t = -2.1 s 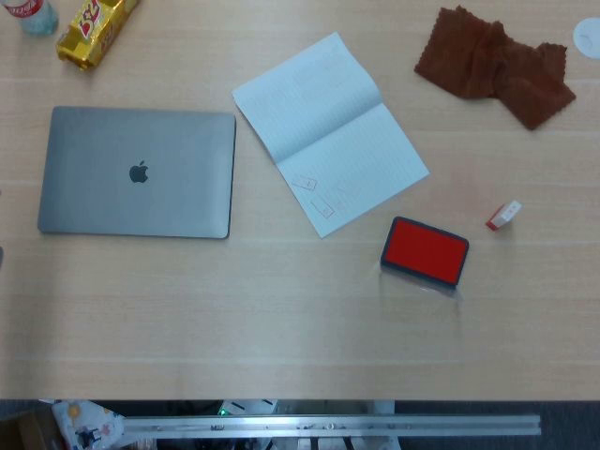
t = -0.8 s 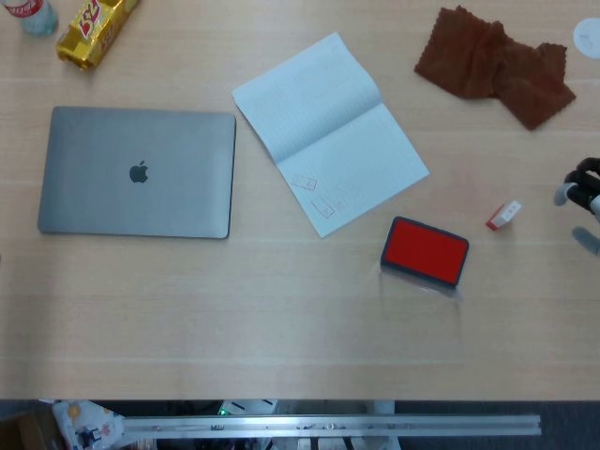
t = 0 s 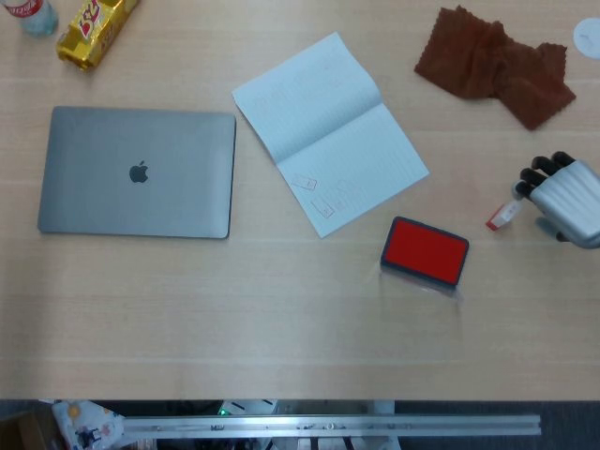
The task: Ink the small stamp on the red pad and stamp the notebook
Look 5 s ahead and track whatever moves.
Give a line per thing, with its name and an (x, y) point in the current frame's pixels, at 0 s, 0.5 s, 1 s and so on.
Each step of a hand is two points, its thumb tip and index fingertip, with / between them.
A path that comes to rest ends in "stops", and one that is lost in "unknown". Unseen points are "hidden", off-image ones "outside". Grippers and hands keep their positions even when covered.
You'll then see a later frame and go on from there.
small white and red stamp: (503, 216) (503, 216) (502, 215) (501, 215) (492, 216) (462, 228) (444, 246) (442, 250) (442, 251) (444, 247) (447, 226)
five-fingered robot hand: (539, 221)/(517, 194) (520, 217)/(500, 192) (509, 215)/(493, 193) (508, 215)/(495, 197) (500, 216)/(487, 200) (471, 229)/(456, 214) (453, 246)/(434, 232) (449, 250)/(428, 235) (449, 252)/(427, 236) (452, 248)/(431, 233) (455, 228)/(439, 213)

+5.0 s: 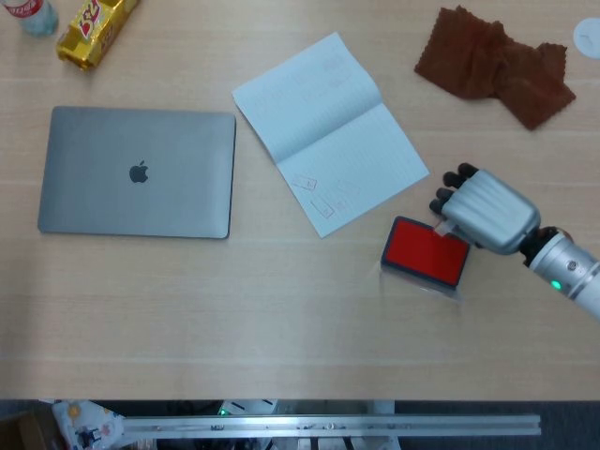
small white and red stamp: (447, 226) (428, 177) (400, 177) (396, 181) (393, 179) (392, 178) (389, 180) (389, 178) (394, 167) (391, 156) (382, 162)
five-fingered robot hand: (455, 228)/(439, 213) (437, 178)/(422, 162) (407, 178)/(389, 160) (402, 180)/(381, 160) (399, 178)/(378, 158) (398, 177)/(378, 157) (395, 179)/(375, 161) (396, 177)/(375, 159) (401, 165)/(381, 146) (399, 154)/(379, 134) (389, 162)/(369, 143)

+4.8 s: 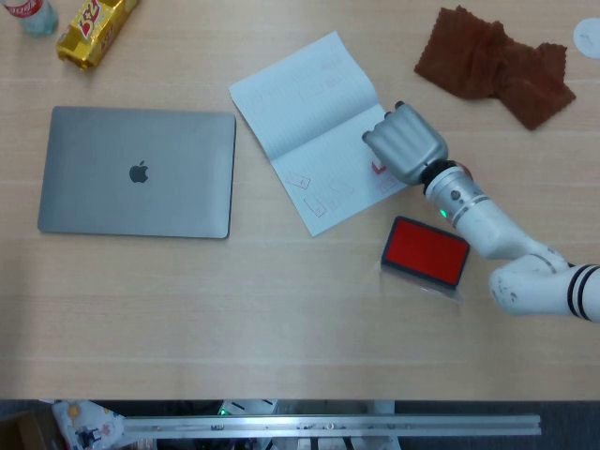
small white and red stamp: (382, 161) (381, 164) (381, 165) (380, 165) (383, 147) (380, 140) (374, 146) (373, 150) stops
five-fingered robot hand: (390, 160)/(369, 142) (388, 163)/(368, 145) (387, 164)/(367, 146) (387, 164)/(367, 146) (391, 145)/(371, 126) (388, 140)/(367, 120) (381, 145)/(361, 125) (381, 149)/(362, 130) stops

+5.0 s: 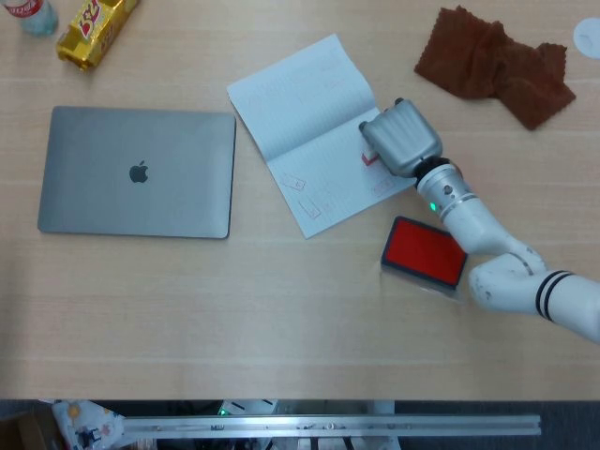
small white and red stamp: (375, 153) (373, 154) (370, 153) (413, 152) (442, 164) (439, 176) (438, 181) stops
five-fingered robot hand: (383, 152)/(366, 131) (382, 153)/(364, 132) (379, 151)/(361, 130) (423, 154)/(408, 133) (451, 167)/(438, 147) (449, 179)/(436, 159) (448, 184)/(434, 164) (449, 188)/(433, 166) (448, 187)/(432, 164) (450, 185)/(432, 159) (494, 165)/(477, 134)

